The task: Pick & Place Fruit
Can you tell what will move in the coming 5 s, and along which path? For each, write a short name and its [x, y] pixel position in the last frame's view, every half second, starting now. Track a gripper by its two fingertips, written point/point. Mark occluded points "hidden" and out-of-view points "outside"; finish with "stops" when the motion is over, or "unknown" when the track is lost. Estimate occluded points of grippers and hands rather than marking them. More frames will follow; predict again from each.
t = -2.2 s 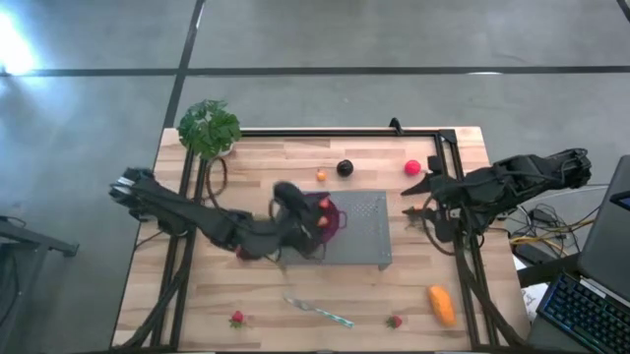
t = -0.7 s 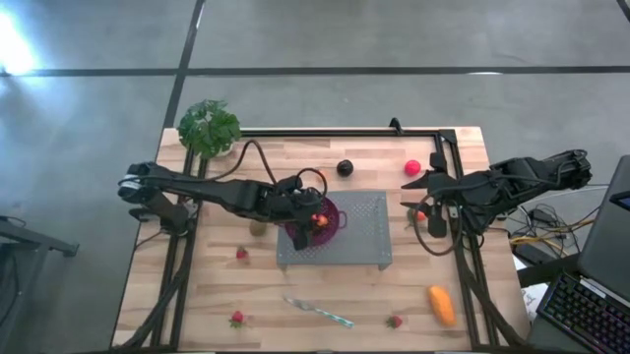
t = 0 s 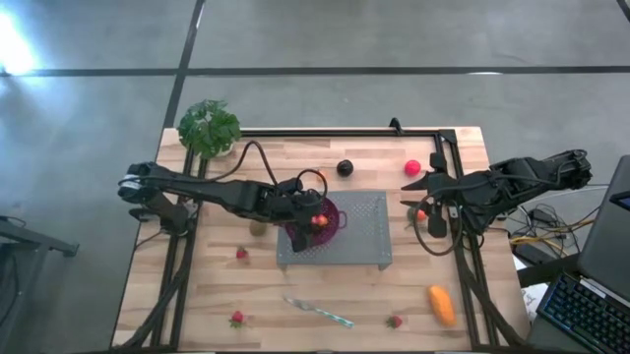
robot's left gripper: [314, 211]/[316, 224] [311, 206]/[312, 223] [294, 211]/[296, 228] [279, 231]/[282, 248] [267, 244]/[270, 261] [263, 247]/[267, 263] [261, 251]/[265, 268] stops
robot's right gripper: [401, 202]/[401, 191] [400, 204]/[401, 190] [399, 227]/[397, 216] [405, 269]/[403, 257] [410, 295]/[409, 280] [404, 316]/[404, 302] [401, 330]/[399, 309] [396, 334]/[395, 314] [395, 333]/[394, 317] [392, 328]/[391, 318] [389, 330]/[387, 321]

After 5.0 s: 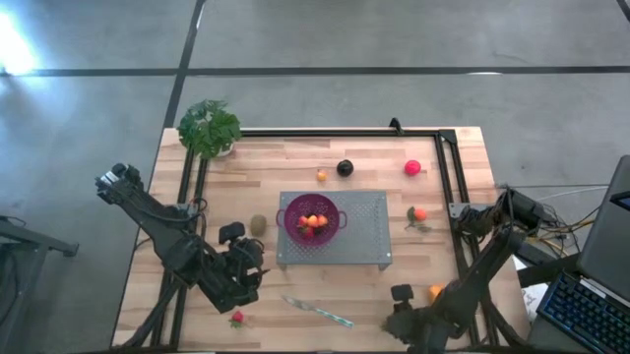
red strawberry: hidden [371, 303] [366, 283] [360, 264] [359, 259] [359, 260] [359, 260] [355, 253] [355, 251] [353, 248] [352, 245]
robot's left gripper: [264, 252]/[268, 268] [295, 265]/[296, 284] [313, 251]/[315, 266] [328, 237]/[329, 256] [330, 241]/[329, 257] [336, 241]/[335, 256] [341, 233]/[338, 252] [355, 245]/[351, 266] [356, 241]/[353, 261] [358, 237]/[355, 257] [358, 236]/[355, 255]
robot's right gripper: [389, 330]/[387, 321] [372, 307]/[368, 297] [365, 279]/[363, 267] [360, 269]/[358, 257] [358, 263]/[356, 252] [358, 264]/[356, 252] [358, 264]/[356, 252] [354, 257]/[353, 244] [354, 256]/[353, 244] [350, 249]/[349, 237] [349, 247]/[349, 235]

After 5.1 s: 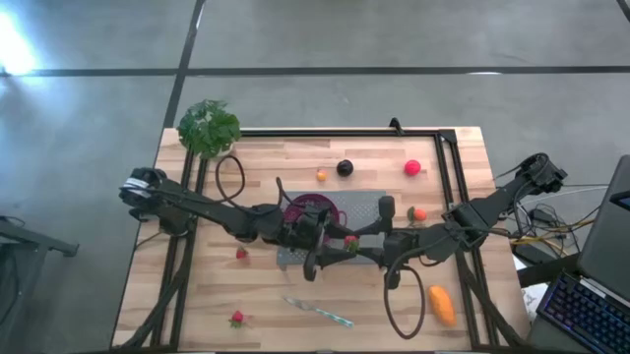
red strawberry: [351, 244] [352, 244] [352, 242] [343, 232] [325, 216] [320, 210] stops
robot's left gripper: [358, 237]/[356, 254] [358, 239]/[356, 251] [358, 238]/[356, 250] [348, 227]/[349, 238] [322, 206]/[326, 216] [317, 203]/[321, 213] [314, 204]/[318, 215] [313, 207]/[318, 220] [311, 205]/[315, 221] [288, 197]/[294, 213] [266, 241]/[270, 259]
robot's right gripper: [349, 247]/[349, 235] [349, 248]/[349, 235] [351, 247]/[350, 231] [371, 241]/[371, 218] [393, 225]/[394, 206] [398, 217]/[401, 198] [398, 215]/[401, 195] [399, 214]/[401, 196] [398, 215]/[401, 194] [411, 208]/[414, 192] [412, 208]/[417, 191]

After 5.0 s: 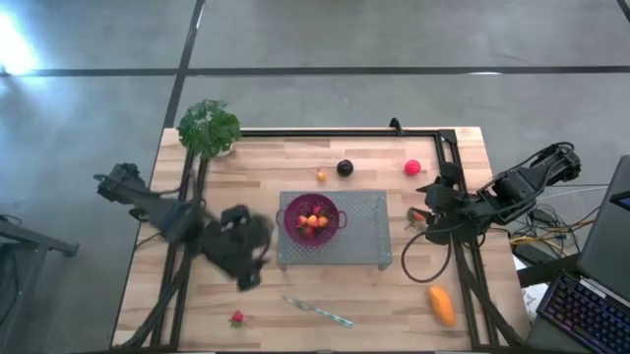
red strawberry: [237, 319] hidden hidden hidden hidden hidden hidden hidden hidden [265, 306] [272, 304]
robot's left gripper: [266, 241]/[270, 259] [247, 299]/[245, 319] [244, 310]/[243, 329] [245, 312]/[245, 330] [239, 312]/[239, 328] [238, 310]/[238, 324] [239, 309]/[239, 322] [238, 311]/[238, 323] [251, 304]/[253, 315] [270, 298]/[272, 311] [275, 297]/[278, 309]
robot's right gripper: [412, 208]/[417, 191] [412, 207]/[417, 188] [412, 205]/[416, 189] [411, 207]/[417, 188] [411, 206]/[417, 188] [411, 206]/[417, 188] [411, 207]/[417, 187] [411, 205]/[416, 189] [411, 207]/[416, 189] [392, 226]/[393, 205] [367, 259]/[366, 240]

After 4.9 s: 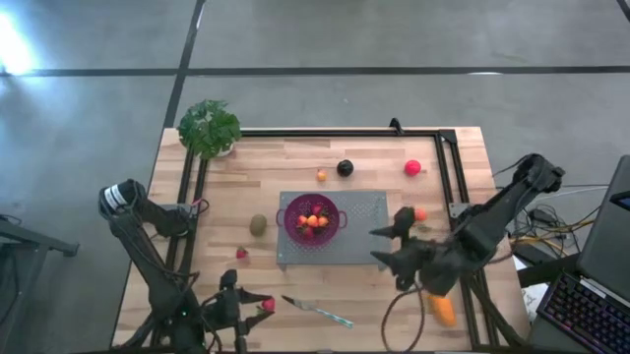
red strawberry: [267, 306] [294, 298] [317, 288] [327, 276] [320, 249] [308, 214] [307, 210] hidden hidden [304, 210] [304, 210]
robot's left gripper: [271, 297]/[274, 310] [298, 295]/[298, 308] [324, 280]/[321, 294] [337, 281]/[333, 294] [326, 238]/[326, 251] [306, 205]/[310, 216] [306, 202]/[309, 213] [303, 205]/[306, 215] [302, 204]/[306, 219] [294, 197]/[299, 214] [258, 216]/[264, 233]
robot's right gripper: [371, 252]/[370, 233] [350, 284]/[350, 269] [341, 294]/[341, 281] [338, 287]/[338, 271] [367, 260]/[370, 242] [402, 223]/[403, 207] [422, 203]/[423, 190] stops

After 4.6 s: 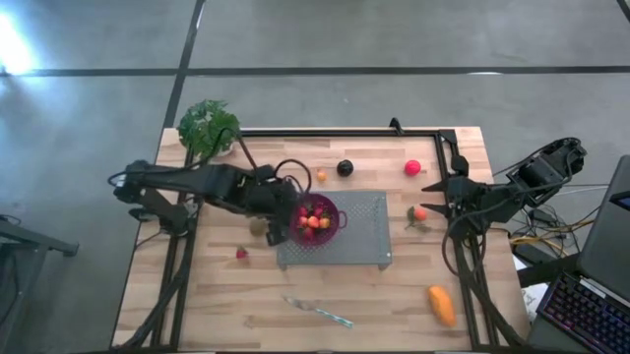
robot's left gripper: [286, 199]/[290, 216] [256, 220]/[263, 237] [238, 232]/[246, 248] [229, 235]/[236, 249] [226, 243]/[236, 254] [229, 245]/[239, 257] [233, 243]/[243, 256] [238, 244]/[248, 256] [237, 245]/[247, 257] [237, 249]/[244, 257] [240, 252]/[244, 258]

